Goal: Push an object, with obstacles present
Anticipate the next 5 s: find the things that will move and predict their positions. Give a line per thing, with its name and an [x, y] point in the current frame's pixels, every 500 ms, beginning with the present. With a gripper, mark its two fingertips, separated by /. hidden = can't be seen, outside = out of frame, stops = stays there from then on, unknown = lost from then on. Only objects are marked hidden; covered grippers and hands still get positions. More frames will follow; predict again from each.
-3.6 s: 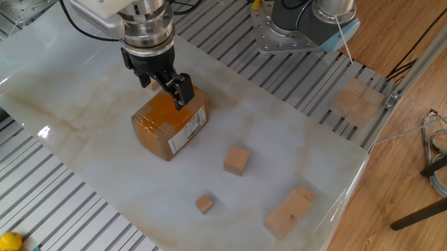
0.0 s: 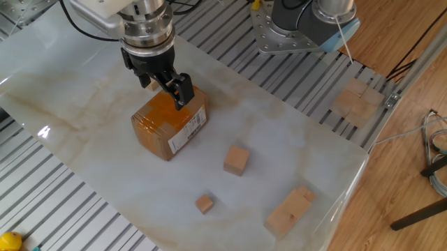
gripper: [178, 104]/[148, 84] [178, 104]/[148, 84] [178, 104]/[148, 84] [163, 101]/[162, 100] [159, 108]/[158, 107] [159, 109]/[158, 108] [161, 113]/[160, 113] [165, 113]/[165, 113] [171, 123]/[170, 122] [183, 145]/[182, 145] [191, 162]/[190, 162]

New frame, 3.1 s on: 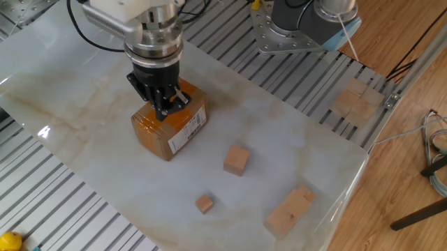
gripper: [161, 116]/[161, 115] [167, 112]/[167, 112] [175, 133]/[175, 132] [186, 147]/[185, 146] [194, 171]/[193, 171] [200, 184]/[200, 184] [204, 191]/[203, 191] [209, 193]/[208, 193] [209, 190]/[208, 189] [210, 186]/[210, 186] [217, 185]/[217, 185]

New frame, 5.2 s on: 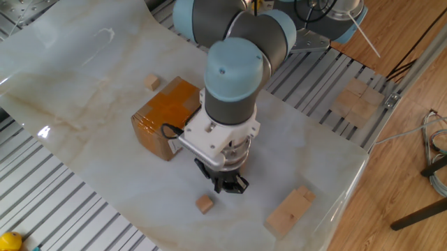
small wooden cube: [204, 204] [204, 204] [202, 206] [200, 210] [200, 213] [196, 215] [191, 218] stops
gripper: [219, 189]/[218, 188] [219, 191]/[218, 191] [213, 197]/[213, 196] [207, 202]/[207, 201] [210, 206]/[210, 206] [208, 207]/[207, 207] [199, 212]/[199, 211] [201, 212]/[200, 212] [202, 214]/[202, 213] [203, 214]/[203, 213] [214, 223]/[214, 223]

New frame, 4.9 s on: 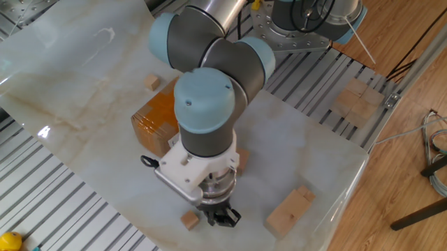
small wooden cube: [189, 220] [189, 220] [189, 220] [189, 220] [189, 220] [182, 213] [179, 210] [170, 203] [165, 199] [156, 190] [146, 181]
gripper: [212, 220]/[211, 220] [215, 224]/[214, 224] [208, 228]/[208, 228] [205, 232]/[205, 232] [197, 232]/[197, 232] [191, 220]/[190, 219] [188, 217]/[188, 217] [177, 207]/[176, 207] [175, 208]/[174, 207] [166, 198]/[165, 198] [155, 187]/[155, 187]

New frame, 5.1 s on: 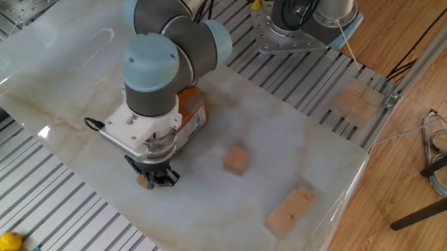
small wooden cube: [145, 180] [131, 169] [126, 166] [126, 166] [124, 164] [119, 160] [110, 152] [109, 151] [104, 146] stops
gripper: [152, 185]/[152, 185] [136, 171]/[135, 171] [134, 169]/[133, 169] [136, 171]/[135, 171] [134, 171]/[134, 171] [125, 163]/[124, 163] [120, 156]/[120, 156] [119, 154]/[119, 154] [113, 143]/[112, 143] [112, 137]/[111, 137] [112, 136]/[111, 136]

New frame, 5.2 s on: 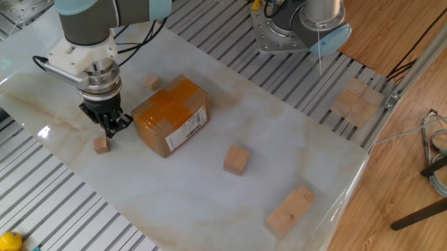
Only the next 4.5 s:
gripper: [111, 136]/[111, 135] [109, 135]/[108, 134] [106, 129]/[105, 129] [106, 123]/[106, 123] [115, 125]/[114, 125] [117, 125]/[117, 125] [117, 126]/[117, 125] [111, 123]/[111, 123] stops

